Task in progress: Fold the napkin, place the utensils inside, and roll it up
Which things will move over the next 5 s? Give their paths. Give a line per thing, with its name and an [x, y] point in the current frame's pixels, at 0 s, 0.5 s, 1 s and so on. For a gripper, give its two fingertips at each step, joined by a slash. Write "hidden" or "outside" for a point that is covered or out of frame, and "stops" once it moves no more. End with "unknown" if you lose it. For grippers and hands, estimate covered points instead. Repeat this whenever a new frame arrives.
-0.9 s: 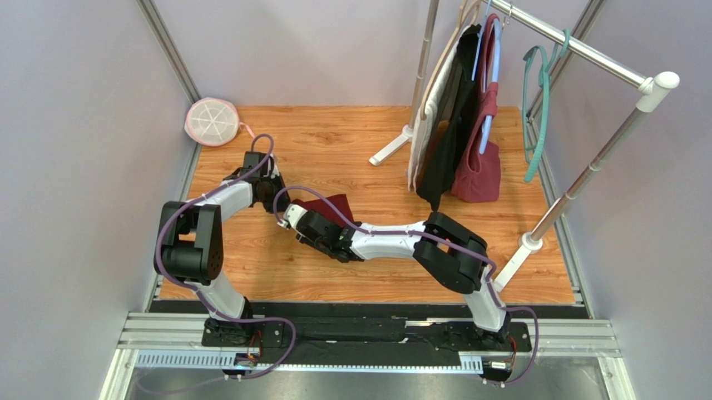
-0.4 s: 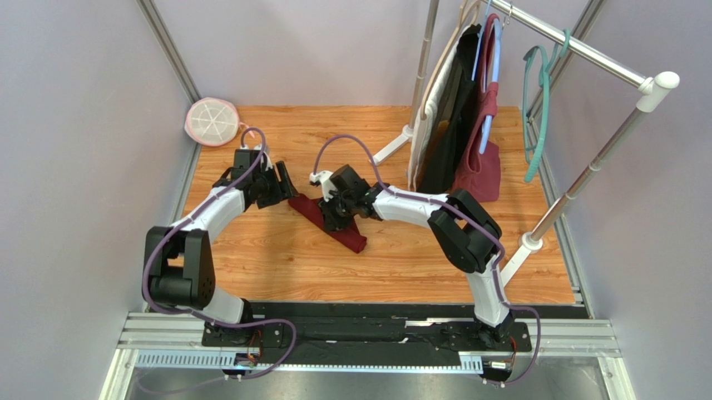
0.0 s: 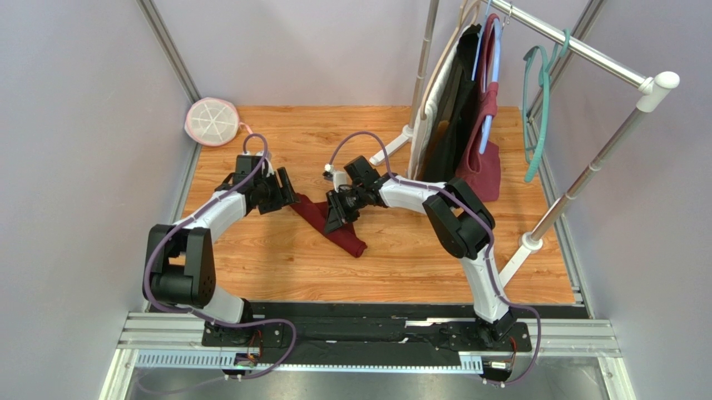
right gripper: [325, 230]/[333, 232] [325, 231]/[332, 233] [322, 221]/[330, 227] [312, 217]/[326, 230] [295, 230]/[322, 250] [300, 226]/[328, 245] [319, 219]/[335, 231] [324, 230]/[333, 234] [326, 234]/[333, 237] [316, 221]/[328, 234] [302, 226]/[324, 245]

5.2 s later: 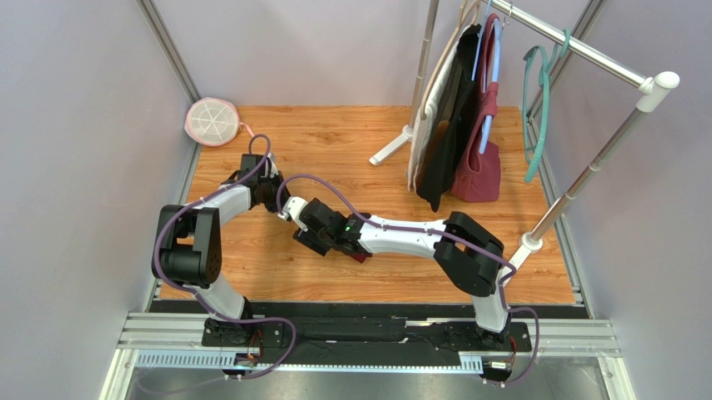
dark red napkin: [332, 230] [332, 230] [332, 229] [329, 232] [329, 232] [330, 232] [330, 232] [330, 229] [330, 220] [328, 213] [325, 208]
left gripper: [290, 209]/[294, 207] [290, 209]/[294, 207] [287, 203]/[300, 194] [290, 208]/[300, 200] [296, 209]/[299, 207] [296, 209]/[299, 207] [293, 209]/[297, 206] [289, 206]/[298, 199] [275, 189]/[289, 179] [268, 185]/[283, 173] [266, 188]/[281, 173]
right gripper: [294, 237]/[323, 256] [299, 239]/[327, 254] [323, 223]/[334, 232] [322, 232]/[330, 234] [321, 230]/[330, 234] [319, 215]/[334, 233] [310, 230]/[336, 250] [311, 231]/[338, 250] [320, 219]/[337, 231] [318, 209]/[332, 223] [311, 199]/[326, 220]

